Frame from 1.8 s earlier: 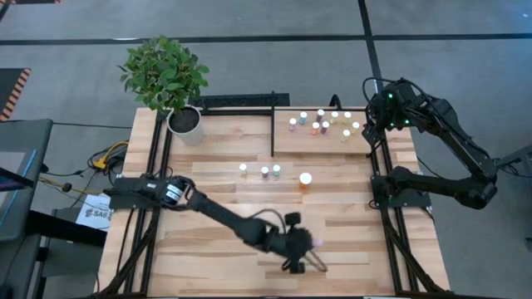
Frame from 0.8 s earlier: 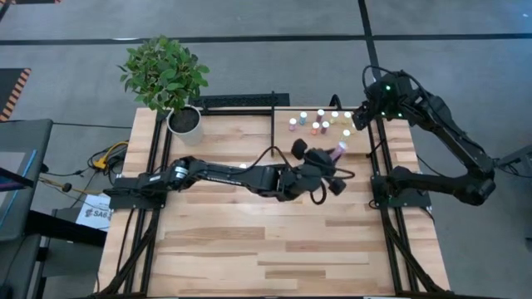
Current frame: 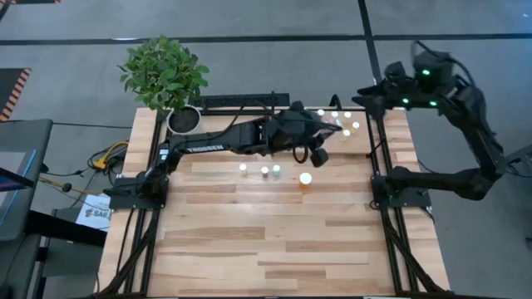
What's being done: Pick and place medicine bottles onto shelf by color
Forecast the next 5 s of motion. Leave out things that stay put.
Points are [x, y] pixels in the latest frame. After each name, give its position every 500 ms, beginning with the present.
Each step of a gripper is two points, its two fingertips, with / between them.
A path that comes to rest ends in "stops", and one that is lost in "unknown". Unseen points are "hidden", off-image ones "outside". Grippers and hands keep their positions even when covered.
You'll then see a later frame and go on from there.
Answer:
light purple medicine bottle: [331, 129] [330, 129] [329, 130] [329, 131] [329, 131] [329, 132] [354, 127] hidden hidden hidden hidden
robot's left gripper: [329, 124]/[332, 129] [330, 128]/[332, 133] [331, 132]/[332, 137] [329, 127]/[331, 132] [329, 126]/[331, 131] [329, 121]/[333, 132] [310, 112]/[320, 128] [291, 121]/[302, 135] [284, 125]/[295, 138] [276, 129]/[288, 142] [276, 128]/[287, 140]
robot's right gripper: [350, 97]/[357, 90] [360, 117]/[360, 112] [340, 125]/[342, 122] [333, 135]/[336, 130] [333, 133]/[335, 131] [333, 131]/[335, 128] [351, 129]/[355, 126] [356, 132]/[361, 128] [338, 140]/[343, 136] [330, 142]/[333, 137] [334, 143]/[337, 138]

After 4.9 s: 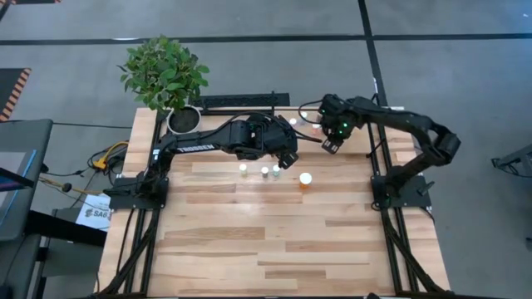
robot's left gripper: [275, 128]/[287, 141] [275, 128]/[287, 140] [276, 128]/[287, 140] [274, 142]/[284, 154] [256, 164]/[267, 173] [262, 162]/[274, 170] [260, 168]/[269, 174] [266, 172]/[270, 174] [284, 165]/[288, 168] [305, 148]/[308, 152] [312, 144]/[316, 147]
robot's right gripper: [334, 143]/[337, 138] [330, 141]/[334, 135] [329, 142]/[335, 134] [334, 136]/[339, 128] [347, 141]/[352, 135] [348, 143]/[353, 137] [348, 143]/[353, 136] [349, 143]/[353, 137] [345, 142]/[348, 136] [334, 150]/[335, 144] [324, 155]/[324, 148]

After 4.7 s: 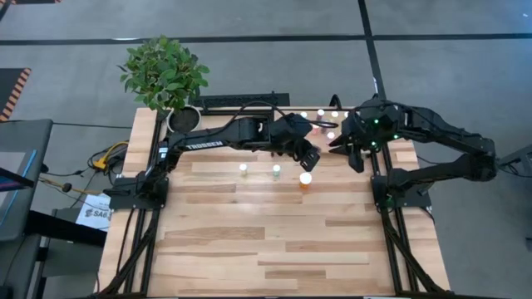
dark purple medicine bottle: hidden hidden hidden hidden [322, 135] [328, 132] [334, 132] [348, 128] [362, 117] [347, 118] [340, 134]
robot's left gripper: [311, 145]/[314, 148] [312, 144]/[316, 147] [314, 142]/[318, 146] [313, 142]/[317, 146] [328, 129]/[332, 133] [334, 126]/[338, 130] [335, 126]/[338, 130] [335, 121]/[341, 128] [313, 130]/[322, 138] [267, 122]/[276, 131] [243, 102]/[251, 113]
robot's right gripper: [330, 152]/[330, 145] [318, 152]/[319, 145] [314, 153]/[314, 146] [327, 150]/[328, 143] [332, 148]/[334, 133] [328, 143]/[330, 129] [329, 139]/[329, 135] [342, 139]/[343, 134] [362, 121]/[365, 117] [339, 118]/[342, 115] [334, 131]/[338, 130]

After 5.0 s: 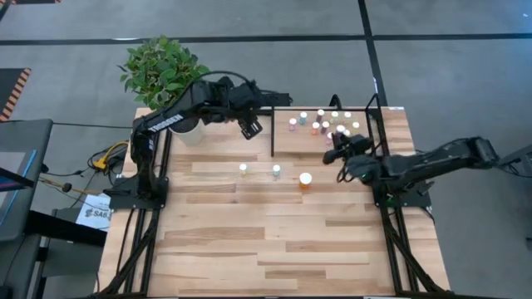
dark purple medicine bottle: [340, 134] [328, 147] [311, 147] [292, 142] [290, 141] [288, 140] [284, 140] stops
robot's right gripper: [334, 131]/[338, 130] [323, 145]/[329, 143] [306, 147]/[312, 145] [287, 143]/[290, 139] [282, 145]/[285, 141] [283, 142]/[286, 138] [282, 143]/[285, 140] [277, 143]/[280, 139] [276, 145]/[282, 139] [282, 147]/[289, 139] [295, 155]/[300, 148]

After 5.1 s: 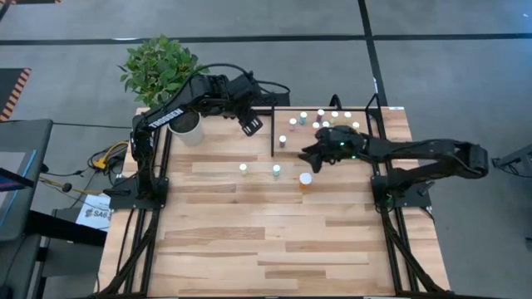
robot's left gripper: [243, 104]/[252, 114] [243, 118]/[252, 127] [247, 130]/[256, 140] [231, 119]/[241, 127] stops
robot's right gripper: [297, 155]/[302, 149] [308, 168]/[314, 160] [292, 172]/[296, 162] [278, 176]/[279, 165] [275, 178]/[276, 166] [273, 173]/[274, 162] [270, 174]/[272, 163] [271, 173]/[273, 161] [273, 173]/[275, 163] [274, 176]/[276, 166] [272, 175]/[274, 167]

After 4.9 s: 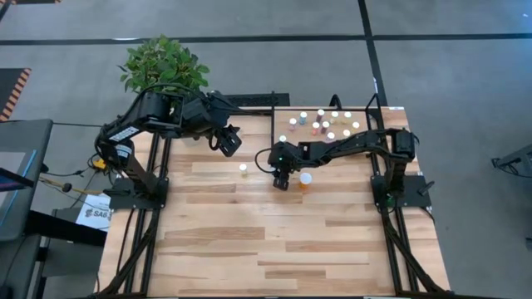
robot's left gripper: [229, 118]/[238, 128] [229, 117]/[238, 128] [229, 116]/[238, 127] [229, 115]/[237, 126] [226, 106]/[234, 119] [224, 100]/[232, 112] stops
robot's right gripper: [273, 175]/[275, 166] [274, 173]/[275, 168] [284, 156]/[286, 151] [320, 150]/[324, 147] [340, 148]/[346, 146] [343, 141]/[348, 141] [347, 143]/[353, 144] stops

